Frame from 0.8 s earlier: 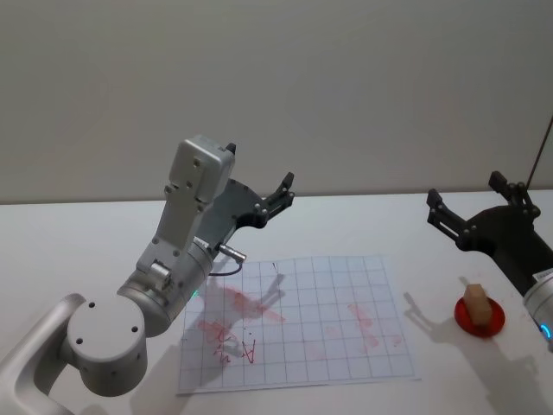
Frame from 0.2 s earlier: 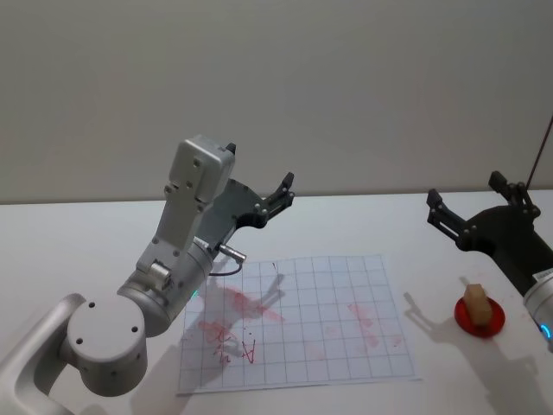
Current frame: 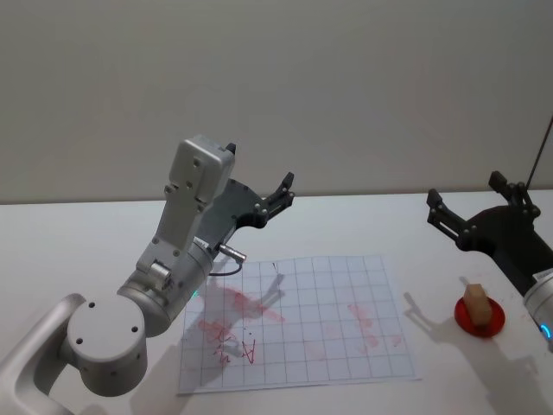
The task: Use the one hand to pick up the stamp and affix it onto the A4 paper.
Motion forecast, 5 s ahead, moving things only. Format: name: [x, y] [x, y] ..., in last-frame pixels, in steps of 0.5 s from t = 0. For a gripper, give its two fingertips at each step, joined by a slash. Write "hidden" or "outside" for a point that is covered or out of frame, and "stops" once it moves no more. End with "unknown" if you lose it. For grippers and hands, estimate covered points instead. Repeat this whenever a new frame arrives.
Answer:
wooden block stamp: [477, 304] [477, 304] [477, 304] [477, 304] [477, 304] [477, 304] [477, 304] [477, 304] [474, 300] [466, 288] [424, 262]
robot's right gripper: [431, 198]/[490, 180] [431, 198]/[490, 180] [437, 200]/[496, 182] [483, 230]/[544, 214] [478, 274]/[534, 255] [476, 308]/[530, 288] [461, 317]/[513, 297] [461, 315]/[498, 300] [471, 311]/[485, 306] [466, 296]/[478, 291] [425, 259]/[436, 252]

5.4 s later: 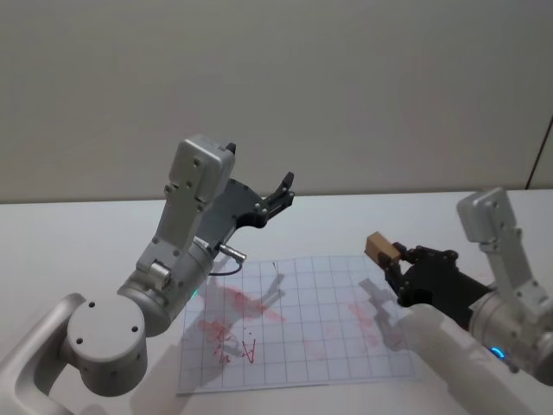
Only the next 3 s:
wooden block stamp: [382, 251] [364, 267] [352, 270] [368, 235] [418, 210] [461, 252] [484, 290]
robot's right gripper: [383, 260]/[393, 253] [360, 282]/[369, 277] [351, 285]/[361, 280] [360, 240]/[370, 234] [423, 209]/[434, 204] [462, 262]/[473, 258] [485, 302]/[497, 297]

